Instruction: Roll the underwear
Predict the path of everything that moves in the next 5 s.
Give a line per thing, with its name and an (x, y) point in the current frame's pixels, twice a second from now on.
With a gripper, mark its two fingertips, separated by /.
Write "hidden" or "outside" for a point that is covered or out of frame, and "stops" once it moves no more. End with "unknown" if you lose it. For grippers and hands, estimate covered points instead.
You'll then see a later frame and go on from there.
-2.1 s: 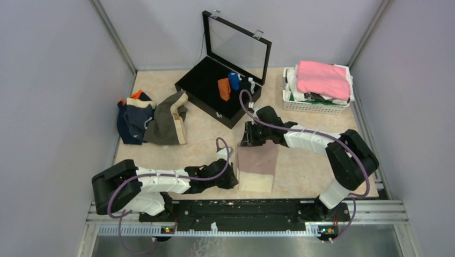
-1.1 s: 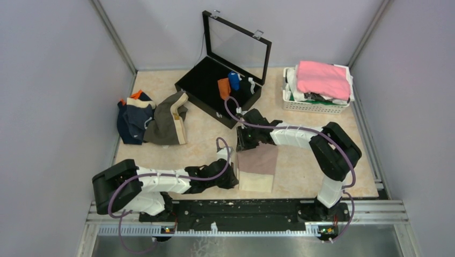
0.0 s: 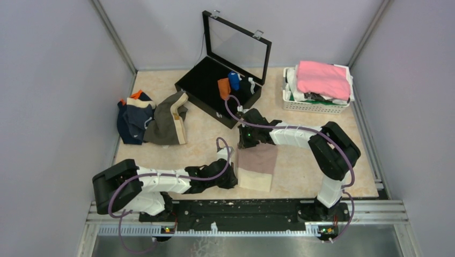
mauve underwear with cream waistband: (257, 165) (256, 165) (256, 165) (256, 165) (256, 165) (256, 165) (256, 165) (256, 165) (255, 163) (254, 159) (253, 156)
robot's left gripper: (238, 181)/(238, 181) (237, 181)/(237, 181) (225, 174)/(238, 176) (235, 180)/(242, 181) (238, 183)/(239, 183) (238, 183)/(238, 183) (238, 183)/(238, 183) (238, 183)/(238, 183) (235, 182)/(235, 182) (232, 170)/(232, 170) (230, 168)/(230, 168)
robot's right gripper: (239, 147)/(239, 147) (238, 146)/(240, 145) (240, 140)/(246, 139) (240, 142)/(246, 141) (238, 146)/(244, 145) (232, 148)/(239, 146) (235, 151)/(241, 149) (235, 151)/(239, 150) (237, 148)/(237, 148) (237, 137)/(237, 137) (246, 136)/(246, 136)

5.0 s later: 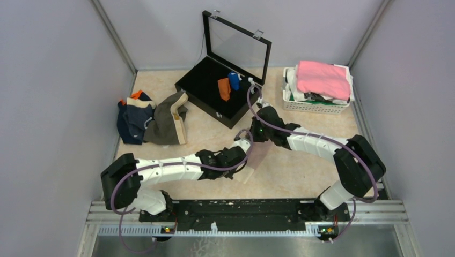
robot's left gripper: (230, 168)/(230, 168) (235, 172)/(235, 172) (241, 176)/(241, 176) (249, 179)/(249, 179) (257, 181)/(257, 181) (262, 180)/(262, 180) (265, 182)/(265, 182) (266, 183)/(266, 183) (267, 183)/(267, 183) (268, 183)/(268, 183) (267, 182)/(272, 186)
robot's right gripper: (247, 137)/(247, 137) (256, 146)/(256, 146) (259, 148)/(259, 148) (258, 149)/(258, 149) (256, 149)/(256, 149) (255, 148)/(256, 148) (255, 148)/(256, 148) (263, 146)/(263, 146) (266, 145)/(267, 145) (268, 140)/(272, 140) (271, 135)/(278, 136)

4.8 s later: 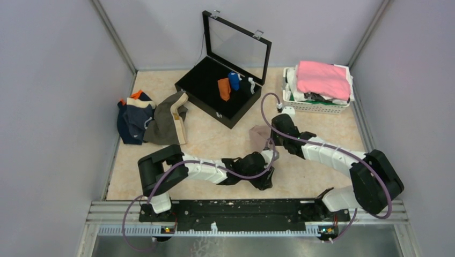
mauve underwear with cream waistband: (262, 155) (262, 155) (262, 155) (261, 155) (260, 153) (255, 148) (252, 145) stops
robot's left gripper: (268, 182)/(272, 186) (268, 173)/(276, 180) (242, 168)/(253, 172) (240, 166)/(251, 168) (234, 162)/(245, 163) (227, 160)/(240, 161) (224, 160)/(237, 161) (228, 163)/(241, 163) (238, 164)/(245, 163) (242, 166)/(245, 166) (243, 167)/(243, 167)
robot's right gripper: (272, 137)/(277, 137) (273, 136)/(283, 136) (271, 158)/(280, 160) (267, 165)/(274, 167) (267, 162)/(268, 163) (259, 154)/(260, 154) (255, 149)/(260, 150) (277, 123)/(285, 121) (278, 122)/(285, 119) (277, 127)/(283, 123) (263, 147)/(266, 141)

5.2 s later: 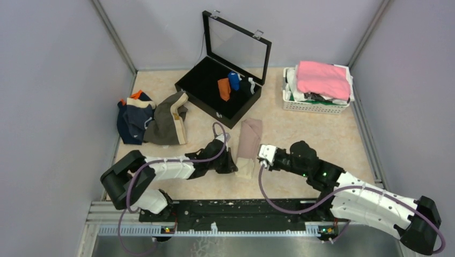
robot's left gripper: (237, 169)/(237, 169) (224, 173)/(227, 173) (217, 168)/(224, 168) (216, 167)/(224, 168) (216, 168)/(224, 168) (217, 167)/(225, 168) (217, 168)/(225, 168) (221, 158)/(228, 159) (244, 163)/(244, 163) (245, 166)/(245, 166) (240, 170)/(240, 170)
robot's right gripper: (257, 157)/(259, 150) (252, 181)/(249, 173) (246, 187)/(241, 178) (242, 187)/(236, 179) (241, 186)/(235, 179) (239, 183)/(235, 178) (237, 181)/(237, 180) (241, 180)/(241, 180) (245, 180)/(245, 180) stops

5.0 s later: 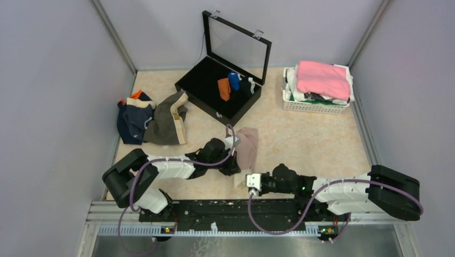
robot's left gripper: (240, 170)/(240, 170) (240, 170)/(240, 170) (240, 170)/(240, 170) (240, 171)/(240, 171) (240, 170)/(240, 170) (235, 158)/(235, 158) (239, 174)/(239, 174) (242, 175)/(242, 175) (241, 168)/(241, 168) (237, 164)/(237, 164) (236, 164)/(236, 164)
robot's right gripper: (245, 181)/(245, 181) (247, 177)/(247, 177) (252, 171)/(252, 171) (252, 168)/(252, 168) (250, 169)/(250, 169) (249, 167)/(250, 167) (247, 166)/(247, 166) (247, 166)/(247, 166) (247, 166)/(247, 166) (246, 167)/(247, 166) (251, 160)/(253, 159)

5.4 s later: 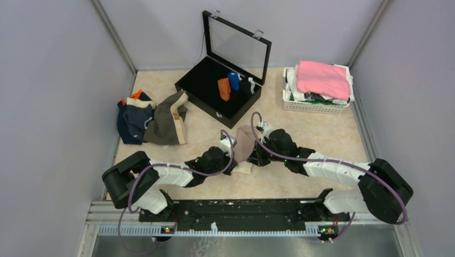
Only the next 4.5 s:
robot's right gripper: (247, 159)/(248, 159) (247, 164)/(247, 164) (248, 164)/(248, 164) (248, 164)/(248, 164) (248, 162)/(251, 161) (251, 156)/(255, 150) (248, 173)/(248, 162) (248, 173)/(247, 163) (248, 168)/(247, 167) (245, 169)/(245, 169)

